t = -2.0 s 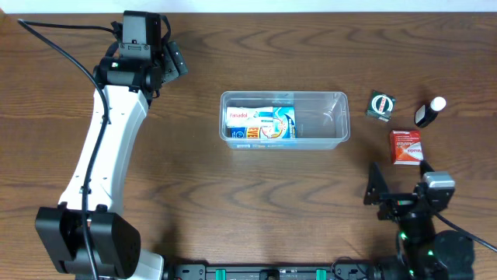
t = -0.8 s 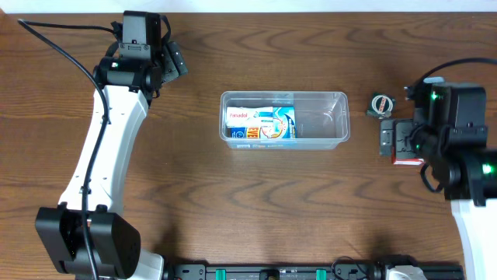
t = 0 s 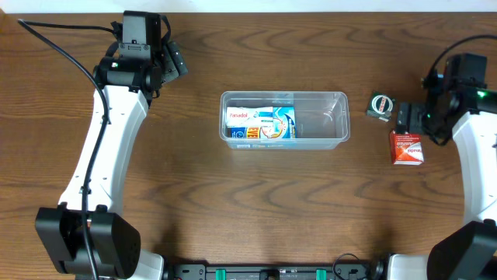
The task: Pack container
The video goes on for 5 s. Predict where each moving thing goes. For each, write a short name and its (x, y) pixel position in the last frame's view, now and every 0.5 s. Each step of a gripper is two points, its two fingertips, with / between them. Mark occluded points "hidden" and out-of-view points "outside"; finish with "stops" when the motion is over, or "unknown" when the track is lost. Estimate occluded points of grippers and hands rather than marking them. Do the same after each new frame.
robot's right gripper: (399, 123)/(441, 128) (376, 94)/(417, 102) (370, 96)/(408, 104) (366, 92)/(402, 100) (363, 93)/(398, 103) (363, 95)/(392, 105) (367, 94)/(391, 102) (387, 57)/(419, 66) (366, 77)/(397, 86) (370, 94)/(398, 106) (366, 98)/(390, 108)

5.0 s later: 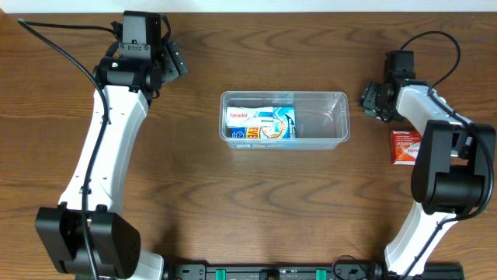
robot's right gripper: (366, 98)/(390, 108) (368, 99)/(387, 106) (382, 54)/(404, 61) (296, 74)/(319, 74) (274, 99)/(295, 98) (274, 101)/(295, 100) (276, 103)/(298, 103) (277, 104)/(299, 104) (265, 107)/(286, 106) (261, 109)/(282, 107) (266, 109)/(288, 108)

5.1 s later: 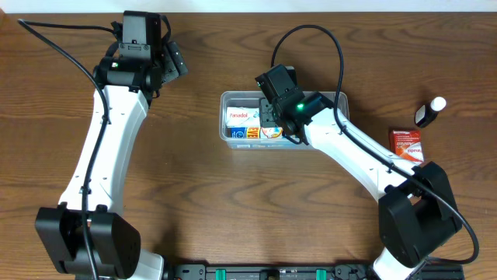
clear plastic container: (284, 120) (284, 120) (283, 121) (283, 134) (283, 136) stops
white Panadol box: (249, 117) (249, 117) (248, 118) (248, 130) (248, 133) stops
blue fever patch box: (262, 123) (262, 123) (262, 124) (262, 137) (262, 140) (262, 141) stops
robot's right gripper: (265, 108)/(287, 107) (259, 117)/(279, 109) (260, 132)/(269, 113) (256, 146)/(262, 126) (254, 152)/(264, 120) (258, 131)/(258, 131) (262, 138)/(262, 138) (257, 128)/(257, 128) (260, 136)/(260, 136) (264, 131)/(264, 131) (276, 132)/(284, 129)

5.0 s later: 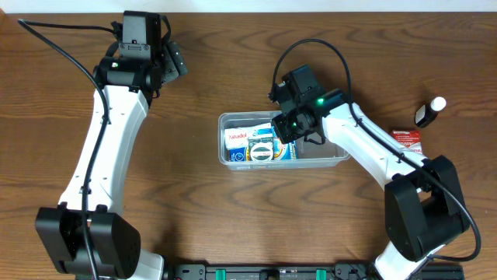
white Panadol box: (248, 136) (248, 136) (248, 136) (248, 136) (248, 136) (248, 136) (248, 136) (252, 136) (256, 135) (260, 135) (261, 135)
blue fever patch box: (262, 145) (262, 145) (262, 145) (262, 145) (262, 145) (262, 145) (262, 145) (266, 144) (270, 144) (274, 144) (275, 144)
robot's right gripper: (276, 132)/(284, 129) (276, 143)/(283, 141) (272, 139)/(273, 139) (262, 127)/(262, 127) (236, 138)/(236, 138) (239, 142)/(239, 142) (243, 143)/(243, 143) (254, 149)/(254, 149) (261, 147)/(261, 147) (267, 142)/(267, 142) (264, 132)/(264, 132)

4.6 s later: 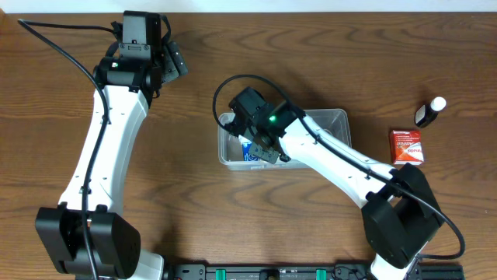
small dark green box with round white label: hidden hidden (278, 149) hidden hidden hidden hidden hidden hidden (311, 140) (308, 135)
clear plastic container: (284, 139) (284, 139) (284, 139) (286, 137) (287, 135) (287, 135) (289, 135) (294, 135) (299, 135) (298, 134) (294, 129)
white Panadol box: (261, 135) (261, 135) (262, 135) (264, 132) (266, 129) (267, 129) (271, 129) (280, 129) (284, 128) (283, 127) (280, 124)
blue fever patch box: (275, 144) (275, 144) (276, 144) (278, 141) (280, 138) (280, 138) (285, 138) (293, 138) (297, 138) (297, 137) (295, 133)
robot's right gripper: (268, 139)/(268, 139) (261, 134)/(261, 134) (251, 144)/(251, 144) (263, 152)/(263, 152) (290, 139)/(290, 139) (275, 144)/(275, 144) (258, 142)/(258, 142) (294, 139)/(294, 139) (303, 132)/(303, 132) (304, 131)/(304, 131) (294, 128)/(294, 128)

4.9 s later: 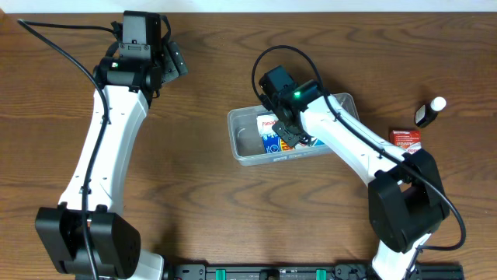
small dark green box with round white label: (308, 135) (308, 135) (308, 135) (313, 135) (318, 135) stops
robot's right gripper: (297, 128)/(297, 128) (281, 131)/(281, 131) (289, 129)/(289, 129) (302, 124)/(302, 124) (308, 123)/(308, 123) (305, 117)/(305, 117) (307, 135)/(307, 135) (301, 122)/(301, 122) (310, 114)/(310, 114) (314, 115)/(314, 115) (336, 109)/(336, 109)

